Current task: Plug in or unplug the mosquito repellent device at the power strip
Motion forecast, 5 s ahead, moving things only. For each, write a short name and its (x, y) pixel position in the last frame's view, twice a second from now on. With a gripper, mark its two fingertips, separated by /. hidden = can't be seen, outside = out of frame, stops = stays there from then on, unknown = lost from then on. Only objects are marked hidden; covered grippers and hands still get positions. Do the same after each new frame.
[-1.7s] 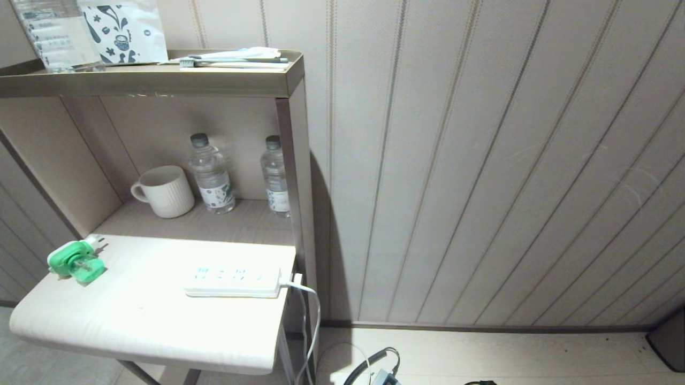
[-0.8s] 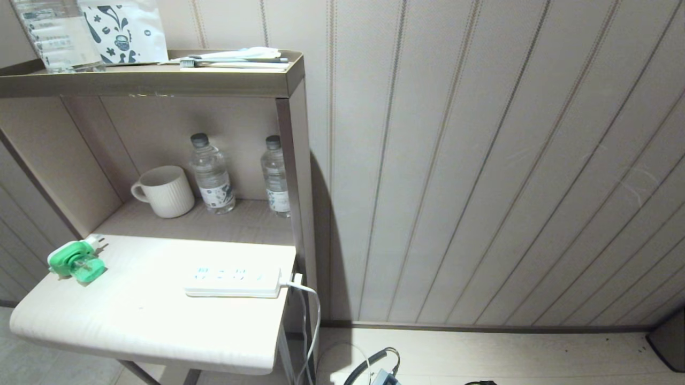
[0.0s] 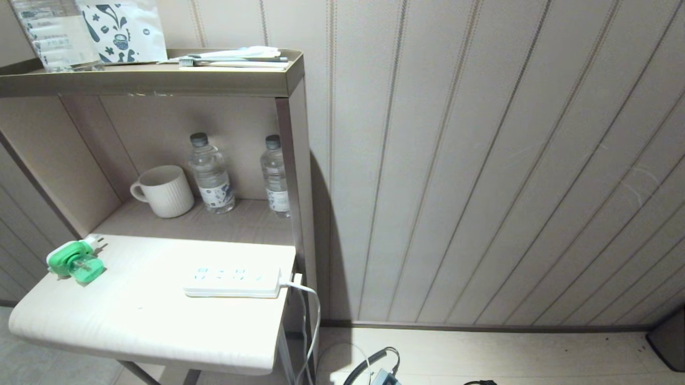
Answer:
green and white mosquito repellent device: (77, 260) (77, 260) (77, 260) (77, 260) (77, 260) (77, 260) (77, 260) (77, 260) (76, 256) (75, 251) (66, 271)
robot's left gripper: outside outside (22, 284)/(25, 281) (34, 285)/(73, 251) (42, 284)/(88, 240) (52, 284)/(100, 238) (58, 282)/(107, 236) (70, 282)/(110, 245) (83, 272)/(105, 252) (74, 269)/(99, 247) (68, 288)/(99, 264)

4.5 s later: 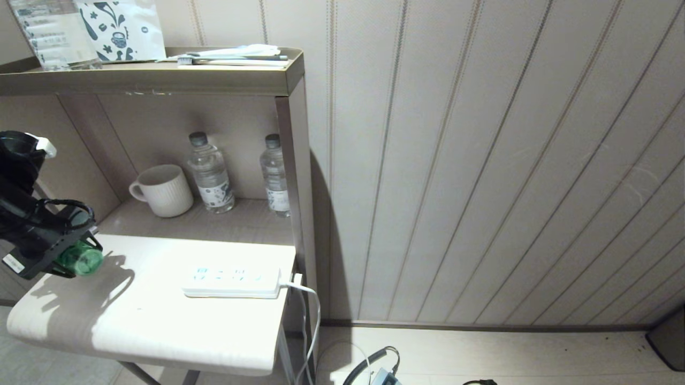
green and white mosquito repellent device: (75, 250) (66, 273) (45, 272) (8, 235) hidden hidden (2, 164) (13, 176) (22, 182) (27, 184) (29, 185)
robot's left gripper: (74, 270)/(100, 248) (67, 289)/(98, 265) (38, 304)/(76, 281) outside/(13, 244) outside outside outside outside/(29, 190) (9, 201)/(50, 194) (12, 197)/(53, 191) (3, 194)/(68, 183)

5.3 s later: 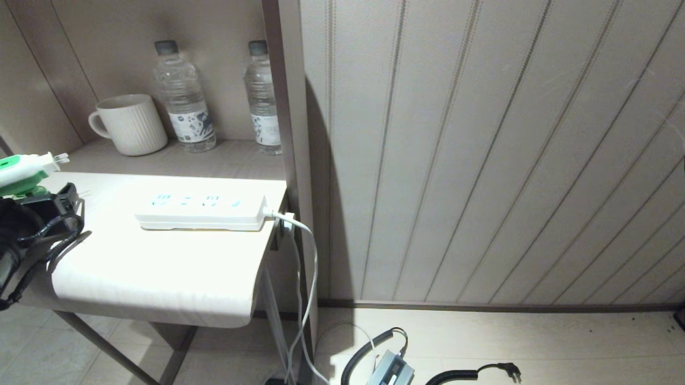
robot's left gripper: outside/(70, 184) outside/(65, 210) outside/(28, 206) outside outside outside outside (49, 180)/(51, 180) (68, 169)/(70, 169) (79, 160)/(80, 160) (77, 154)/(78, 154)

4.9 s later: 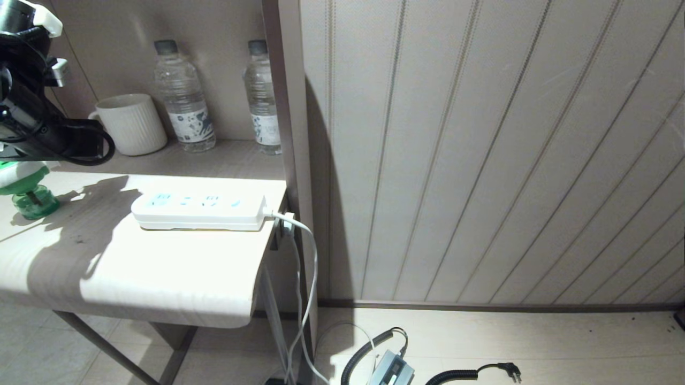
robot's left gripper: (77, 154)/(78, 154) (75, 151)/(77, 151) (72, 150)/(74, 150) (79, 144)/(81, 144) (53, 115)/(55, 115) outside outside outside outside outside outside

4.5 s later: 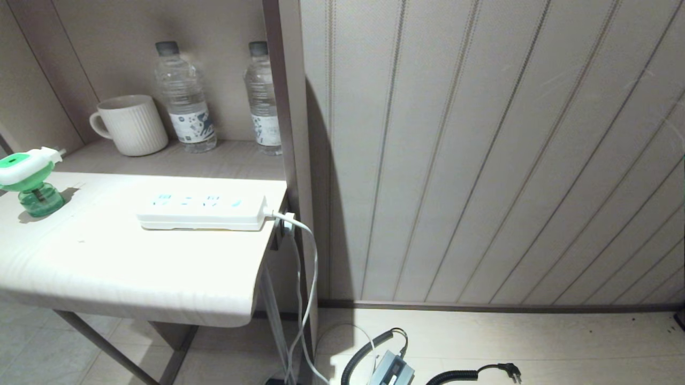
robot's left gripper: outside outside outside outside outside outside/(6, 164) outside/(20, 161) outside/(30, 155) outside/(46, 157) outside/(48, 153) outside/(56, 158)

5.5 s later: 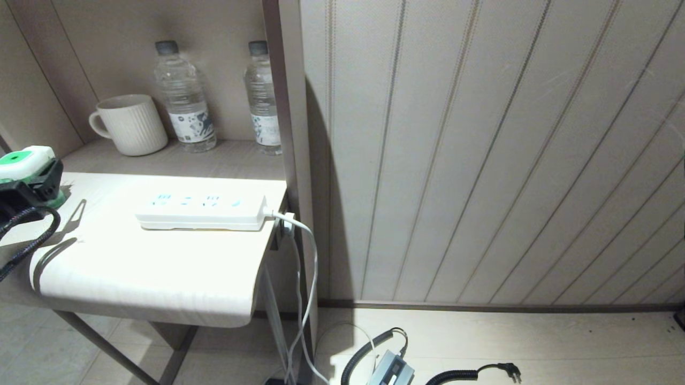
green and white mosquito repellent device: (33, 179) (33, 179) (33, 179) (33, 178) (34, 178) (30, 175) (16, 167) hidden hidden (23, 246) (49, 242)
robot's left gripper: outside/(55, 158) outside/(55, 157) outside/(56, 153) outside/(59, 152) outside/(46, 156) outside/(40, 157) outside/(9, 138) outside outside outside/(47, 197) (36, 212)/(83, 201)

